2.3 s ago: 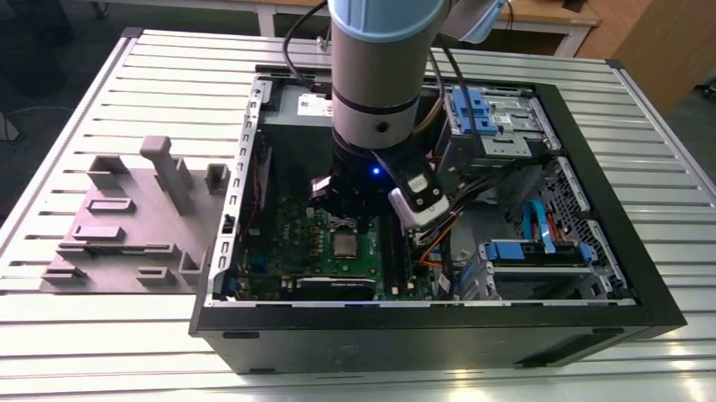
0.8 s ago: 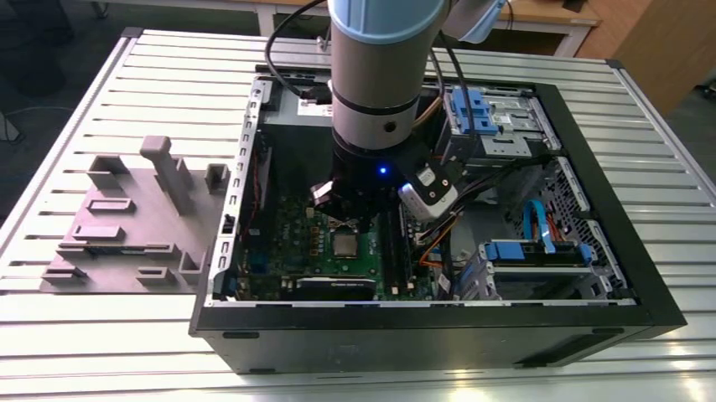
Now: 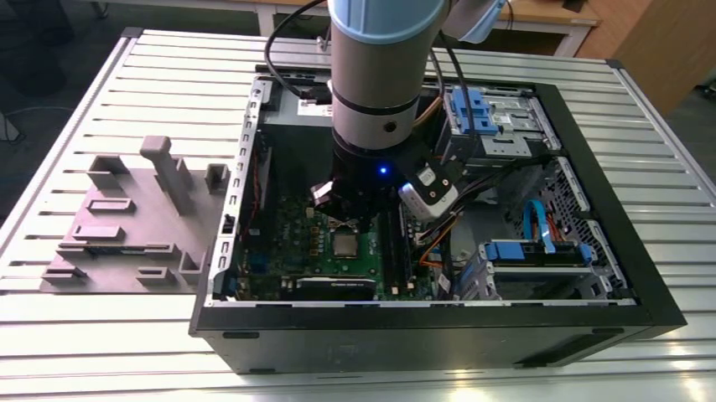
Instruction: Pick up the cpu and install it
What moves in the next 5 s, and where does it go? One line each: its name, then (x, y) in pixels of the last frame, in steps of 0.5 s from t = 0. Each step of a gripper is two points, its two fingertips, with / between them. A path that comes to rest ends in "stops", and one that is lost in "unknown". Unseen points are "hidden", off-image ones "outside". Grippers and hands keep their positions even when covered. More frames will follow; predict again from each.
gripper: (367, 232)/(367, 232) (367, 232)/(367, 232) (367, 232)/(367, 232) (367, 232)/(367, 232) (367, 232)/(367, 232) (367, 232)/(367, 232) (367, 232)/(367, 232) (367, 231)/(367, 231) (368, 229)/(367, 229) (372, 225)/(372, 225) (376, 221)/(376, 221)

